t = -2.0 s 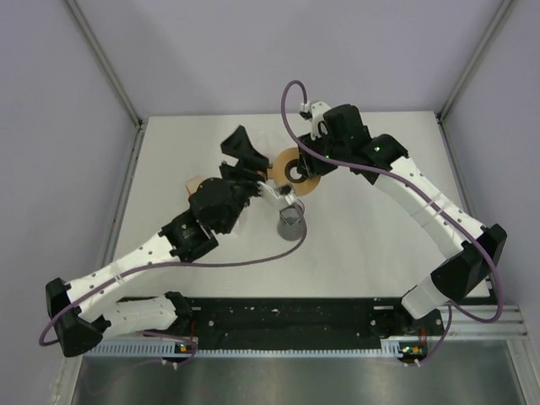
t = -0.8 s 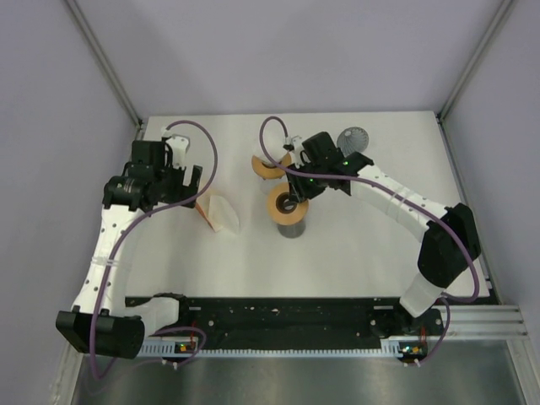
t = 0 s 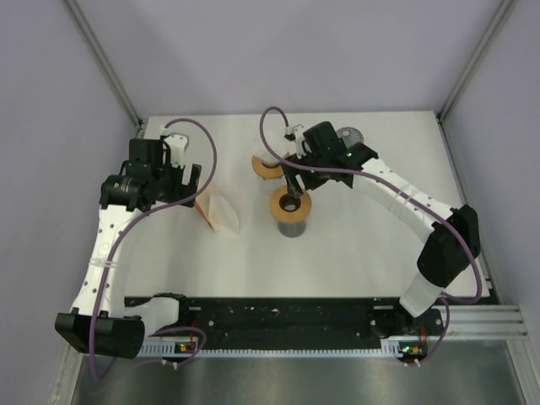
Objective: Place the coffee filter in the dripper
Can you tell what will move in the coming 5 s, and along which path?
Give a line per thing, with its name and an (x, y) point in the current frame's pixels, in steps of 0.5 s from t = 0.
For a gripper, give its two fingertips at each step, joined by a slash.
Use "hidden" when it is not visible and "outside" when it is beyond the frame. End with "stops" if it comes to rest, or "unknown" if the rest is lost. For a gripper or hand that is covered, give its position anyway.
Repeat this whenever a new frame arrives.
ribbed glass dripper cone: (348, 141) (343, 141) (348, 141) (347, 132) (348, 120) (332, 117) (304, 158) (293, 174) (286, 176) (286, 183) (289, 186)
robot's left gripper: (162, 189)/(193, 196) (161, 187)/(193, 194) (157, 187)/(189, 193) (154, 184)/(186, 190) (157, 178)/(188, 183) (208, 139)/(237, 153) (260, 139)/(285, 157) (280, 164)/(280, 164) (273, 177)/(273, 177) (275, 184)/(275, 184) (276, 185)/(276, 185)
robot's right gripper: (291, 190)/(310, 179) (352, 123)/(376, 123) (352, 139)/(370, 139) (357, 137)/(360, 138) (360, 134)/(360, 134) (353, 119)/(353, 119) (319, 171)/(320, 171) (310, 176)/(311, 176) (308, 174)/(312, 174) (308, 178)/(317, 177) (312, 170)/(324, 168)

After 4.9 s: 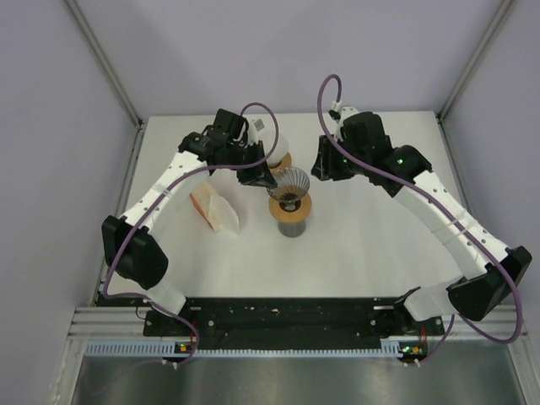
wooden ring holder: (290, 204) (290, 205) (293, 206) (297, 207) (297, 206) (296, 203) (297, 202) (298, 198) (299, 197) (302, 199) (306, 205)
glass carafe: (291, 220) (291, 221) (294, 222) (297, 222) (297, 221) (296, 218) (297, 217) (298, 213) (299, 212) (302, 214) (305, 220)
ribbed glass dripper cone: (289, 186) (289, 190) (292, 193) (295, 194) (296, 193) (296, 191) (297, 190) (298, 186) (299, 184) (302, 186) (305, 192)
robot's left gripper: (276, 185)/(276, 185) (276, 190)/(276, 190) (279, 192)/(279, 192) (284, 193)/(284, 193) (283, 191)/(283, 191) (284, 191)/(284, 191) (286, 191)/(286, 191) (286, 190)/(286, 190) (287, 185)/(287, 185) (294, 189)/(294, 189) (289, 192)/(295, 192)
robot's right gripper: (313, 171)/(324, 169) (301, 179)/(306, 179) (302, 187)/(302, 187) (297, 190)/(299, 190) (314, 174)/(328, 171) (312, 190)/(313, 190) (312, 188)/(312, 188) (311, 185)/(312, 185) (312, 180)/(313, 180) (310, 193)/(315, 193) (310, 196)/(317, 195)

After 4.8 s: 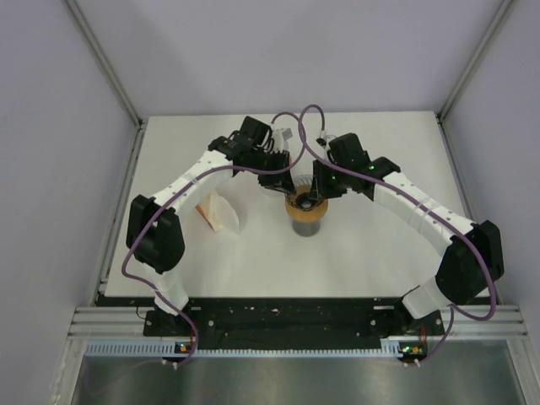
robot's left gripper: (292, 192)/(295, 192) (286, 188)/(295, 189) (286, 175)/(296, 177) (291, 175)/(302, 179) (299, 184)/(306, 186) (301, 189)/(302, 189) (298, 181)/(306, 185) (281, 161)/(292, 171) (192, 174)/(214, 185) (190, 206)/(211, 198) (205, 204)/(220, 199)
robot's right gripper: (310, 195)/(316, 195) (309, 195)/(320, 193) (310, 176)/(322, 166) (310, 216)/(310, 194) (309, 214)/(308, 207) (309, 210)/(308, 207) (310, 224)/(307, 206) (302, 211)/(303, 185) (303, 185)/(313, 165) (309, 177)/(322, 162) (312, 182)/(326, 166)

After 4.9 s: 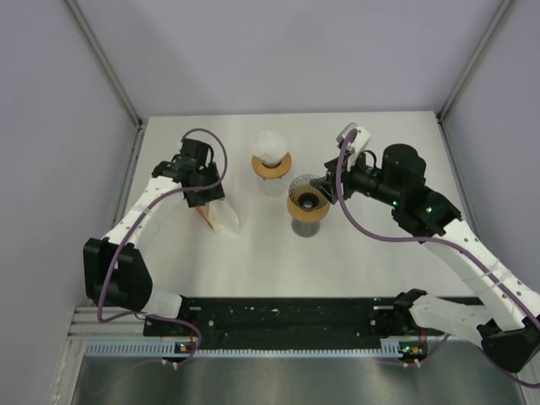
white paper coffee filter: (223, 213) (220, 210) (217, 207) (215, 185) (214, 172) (214, 170) (220, 158) (256, 151) (298, 168) (312, 185) (311, 183)
robot's left gripper: (205, 203)/(221, 198) (213, 205)/(222, 202) (216, 204)/(216, 204) (201, 163)/(201, 163) (203, 150)/(203, 150) (204, 151)/(204, 151) (205, 155)/(205, 155) (213, 137)/(235, 142) (248, 142)/(268, 150) (271, 164)/(290, 168) (284, 172)/(300, 175)
robot's right gripper: (311, 180)/(324, 164) (315, 185)/(328, 169) (315, 185)/(328, 169) (296, 183)/(308, 168) (217, 179)/(232, 161) (214, 166)/(227, 154) (230, 155)/(230, 155) (258, 148)/(258, 148) (315, 170)/(315, 170) (320, 190)/(321, 190) (316, 187)/(316, 187)

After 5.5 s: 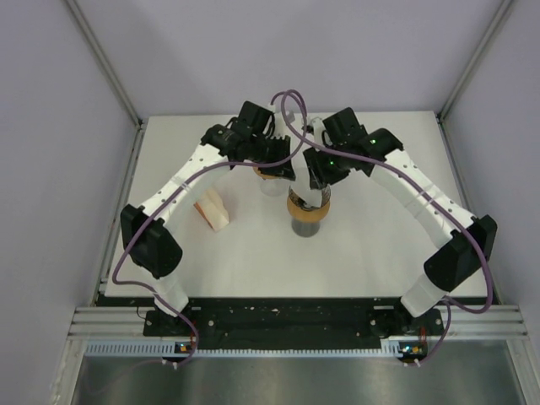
robot's left gripper: (294, 178)/(295, 178) (295, 179)/(295, 179) (293, 179)/(294, 179) (273, 166)/(284, 165) (269, 188)/(283, 185) (276, 195)/(288, 192) (276, 194)/(289, 191) (274, 193)/(289, 189) (277, 206)/(289, 200) (286, 196)/(292, 193) (288, 194)/(288, 193)
robot's right gripper: (312, 185)/(322, 180) (310, 172)/(310, 172) (305, 192)/(306, 191) (306, 199)/(307, 199) (305, 206)/(305, 206) (304, 206)/(304, 206) (304, 206)/(304, 206) (305, 205)/(305, 205) (306, 203)/(306, 203) (305, 203)/(306, 203) (305, 195)/(305, 195)

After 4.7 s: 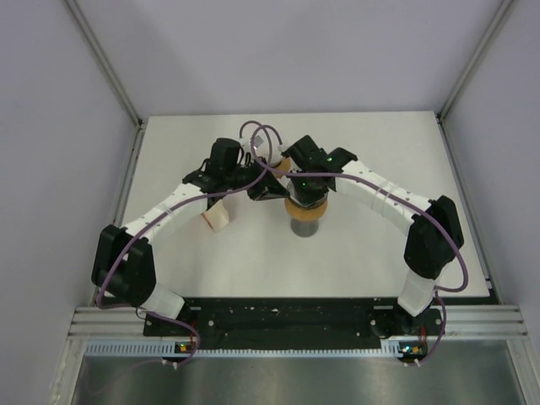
robot's left gripper: (289, 195)/(289, 195) (288, 194)/(288, 193) (284, 191)/(292, 188) (282, 188)/(292, 185) (279, 191)/(294, 186) (285, 198)/(293, 196) (286, 194)/(286, 194) (284, 194)/(285, 193) (285, 194)/(286, 194) (286, 192)/(290, 191) (285, 189)/(293, 187)
robot's right gripper: (305, 202)/(305, 202) (307, 182)/(308, 182) (308, 178)/(308, 178) (311, 169)/(311, 168) (299, 201)/(299, 200) (297, 204)/(298, 204) (292, 194)/(296, 192) (288, 205)/(298, 187) (294, 228)/(297, 205) (292, 219)/(293, 206) (295, 222)/(296, 201)

